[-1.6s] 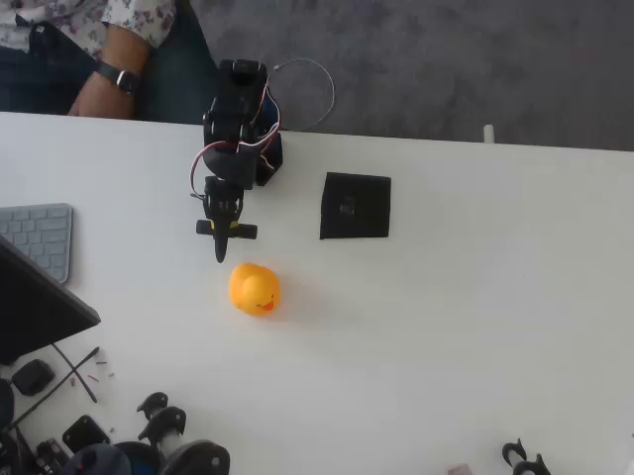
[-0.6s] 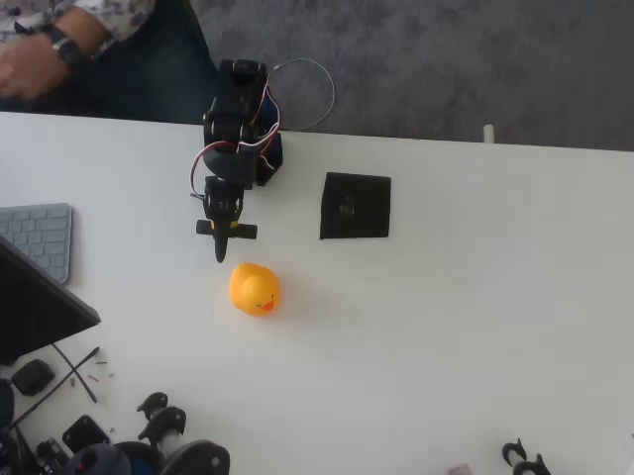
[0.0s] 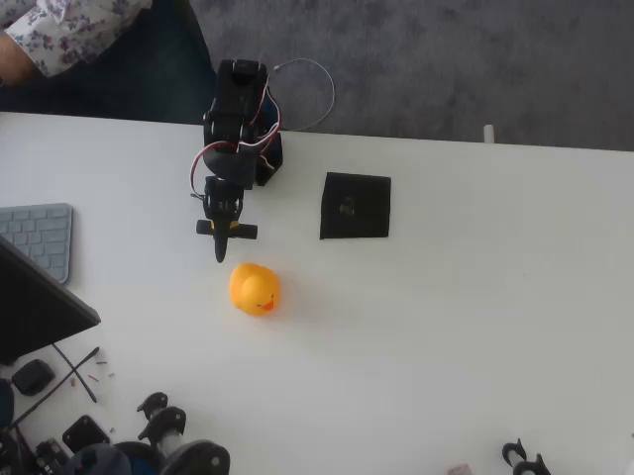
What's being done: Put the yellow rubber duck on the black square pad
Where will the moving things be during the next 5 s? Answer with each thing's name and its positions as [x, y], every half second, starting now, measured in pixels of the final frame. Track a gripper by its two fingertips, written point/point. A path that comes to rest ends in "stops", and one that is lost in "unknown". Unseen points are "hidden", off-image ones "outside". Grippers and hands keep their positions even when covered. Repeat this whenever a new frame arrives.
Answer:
black robot gripper: [220, 256]/[220, 261] [220, 256]/[220, 261] [220, 256]/[220, 261] [217, 244]/[215, 249] [214, 242]/[218, 248] [212, 247]/[225, 254] [219, 247]/[235, 252] [249, 244]/[268, 246] [248, 244]/[268, 243] [236, 250]/[271, 247] [221, 256]/[273, 252]

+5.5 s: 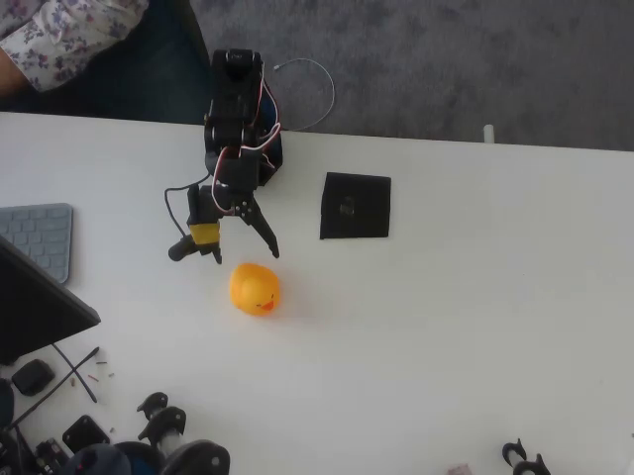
yellow rubber duck: [255, 289] [255, 289] [255, 289] [255, 289] [257, 288] [261, 286] [256, 285] [264, 283] [281, 281] [309, 261] [355, 212]
black robot gripper: [220, 263]/[277, 257] [219, 274]/[276, 268] [217, 277]/[275, 273] [230, 287]/[286, 284] [245, 292]/[300, 291] [240, 292]/[291, 295] [241, 291]/[281, 296] [251, 289]/[284, 293] [265, 285]/[297, 287] [295, 265]/[325, 263] [348, 220]/[376, 210]

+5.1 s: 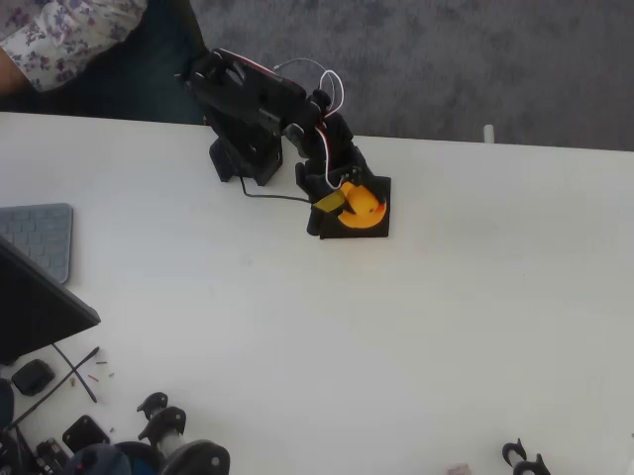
yellow rubber duck: [362, 206] [355, 205] [359, 198] [362, 193] stops
black robot gripper: [355, 214]/[382, 203] [351, 215]/[379, 206] [356, 210]/[388, 200] [358, 216]/[396, 207] [330, 256]/[372, 257] [254, 301]/[285, 320] [199, 302]/[209, 329] [202, 287]/[198, 307] [208, 263]/[204, 274] [213, 256]/[208, 264] [215, 257]/[208, 266]

